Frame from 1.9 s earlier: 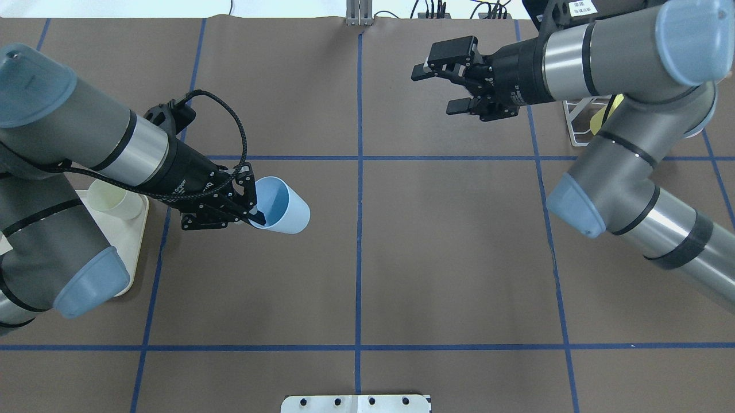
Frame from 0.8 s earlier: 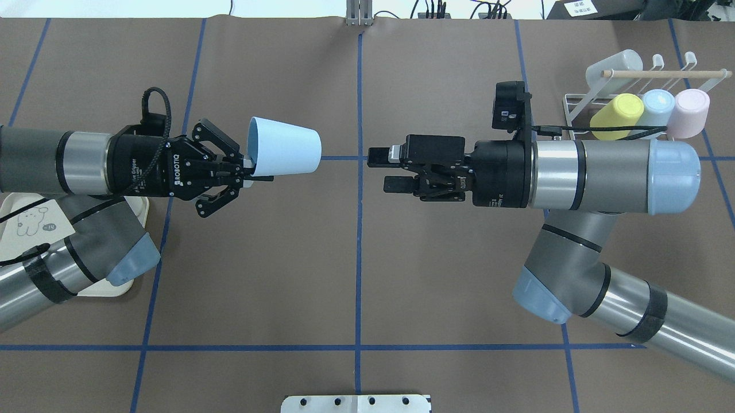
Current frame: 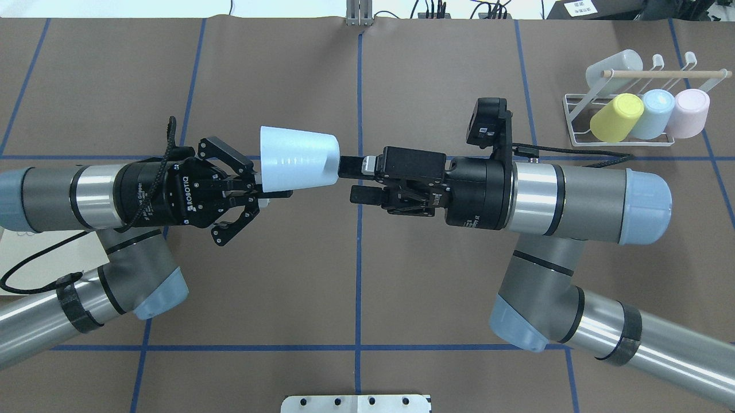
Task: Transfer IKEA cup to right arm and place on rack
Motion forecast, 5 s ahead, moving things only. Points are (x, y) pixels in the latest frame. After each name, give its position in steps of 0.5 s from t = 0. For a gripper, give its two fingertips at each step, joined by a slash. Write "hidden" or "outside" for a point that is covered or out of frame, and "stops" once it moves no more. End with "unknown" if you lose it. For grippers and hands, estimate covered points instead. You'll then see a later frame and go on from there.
light blue cup: (297, 158) (306, 179) (309, 186) (311, 192) (317, 188) (352, 156) (466, 46) (530, 21) (581, 27) (631, 33) (680, 39)
robot's left gripper: (291, 188)/(291, 186) (301, 208)/(301, 206) (311, 224)/(311, 221) (313, 226)/(313, 224) (305, 239)/(293, 186) (270, 212)/(249, 152) (219, 152)/(208, 102) (171, 127)/(182, 89) (111, 108)/(137, 84) (72, 113)/(103, 98) (68, 117)/(99, 102)
robot's right gripper: (340, 169)/(351, 193) (328, 167)/(340, 193) (322, 169)/(333, 194) (319, 173)/(328, 194) (323, 170)/(330, 189) (386, 112)/(394, 129) (468, 30)/(485, 46) outside outside (671, 13)/(701, 7) (671, 28)/(700, 23)

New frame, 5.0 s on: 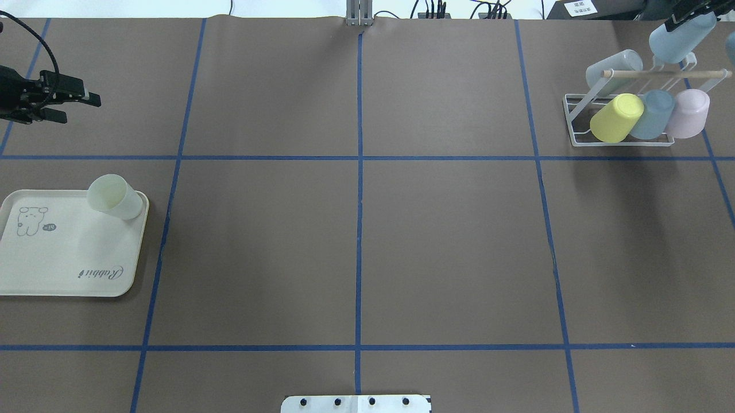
light blue cup: (680, 39) (682, 46) (678, 51) (668, 58) (654, 67) (648, 71) stops
cream white cup: (115, 197) (115, 197) (115, 197) (115, 197) (115, 197) (115, 197) (115, 197) (115, 197) (115, 197) (117, 199) (120, 181)
robot's left gripper: (68, 117)/(99, 102) (67, 117)/(99, 103) (68, 117)/(99, 102) (65, 119)/(97, 104) (60, 128)/(91, 113) (63, 146)/(97, 133) (55, 158)/(97, 151) (59, 178)/(103, 174) (75, 197)/(116, 195) (95, 202)/(106, 201) (108, 176)/(109, 176)
robot's right gripper: (671, 28)/(700, 22) (672, 40)/(700, 35) (668, 46)/(696, 41) (658, 54)/(687, 49) (643, 56)/(680, 49) (635, 46)/(673, 39) (632, 45)/(669, 40) (632, 47)/(668, 43) (633, 48)/(669, 43) (630, 46)/(666, 43) (603, 41)/(641, 45)

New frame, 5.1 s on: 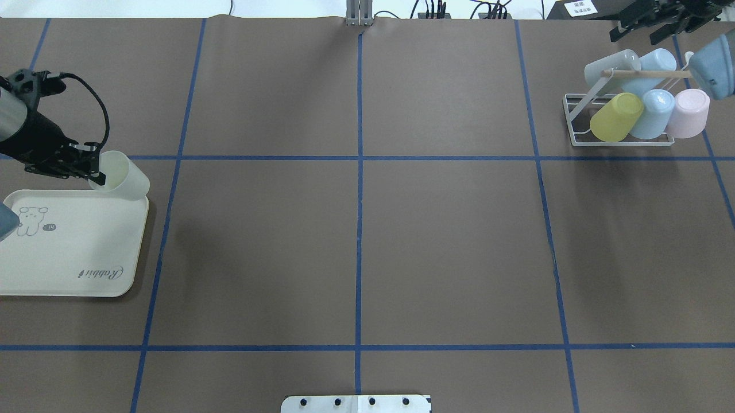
cream white cup: (121, 176) (229, 155) (285, 151) (318, 140) (330, 131) (333, 136) (341, 159) (347, 174) (350, 174) (384, 139) (468, 75)
robot's left gripper: (123, 168)/(125, 168) (206, 168)/(207, 167) (266, 171)/(267, 170) (313, 163)/(314, 162) (322, 158)/(322, 156) (324, 169)/(324, 167) (329, 195)/(329, 193) (335, 208)/(335, 206) (334, 225)/(332, 191) (287, 196)/(277, 128) (221, 156)/(224, 115)
robot's right gripper: (587, 44)/(625, 51) (501, 61)/(539, 83) (431, 65)/(456, 104) (396, 113)/(405, 149) (384, 139)/(384, 173) (373, 142)/(367, 178) (368, 146)/(361, 182) (365, 150)/(359, 184) (360, 156)/(356, 181) (389, 121)/(386, 145) (468, 56)/(480, 72)

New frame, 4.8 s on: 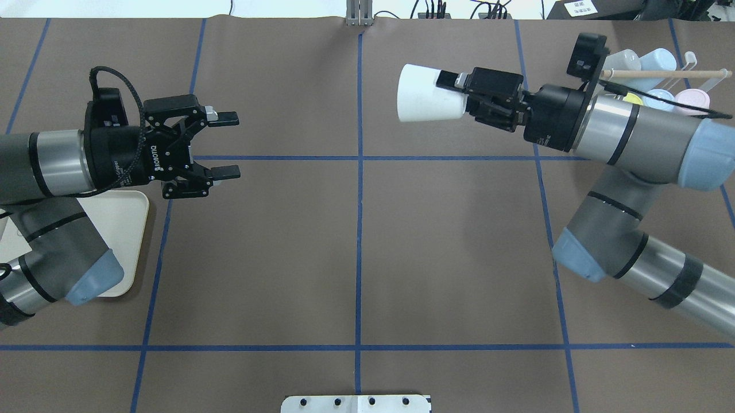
cream white cup: (432, 94) (545, 34) (650, 7) (687, 10) (699, 28) (701, 40) (703, 47) (704, 50) (687, 61) (681, 65) (681, 65)
robot's left gripper: (243, 170)/(240, 121) (136, 115)/(153, 88) (4, 60)/(39, 54) outside outside outside outside outside outside outside outside
robot's right gripper: (438, 80)/(445, 98) (550, 13)/(571, 23) outside outside (693, 15)/(724, 11) (691, 29)/(721, 25) (694, 36)/(724, 32) (695, 39)/(725, 35) (688, 44)/(724, 39) (701, 52)/outside outside

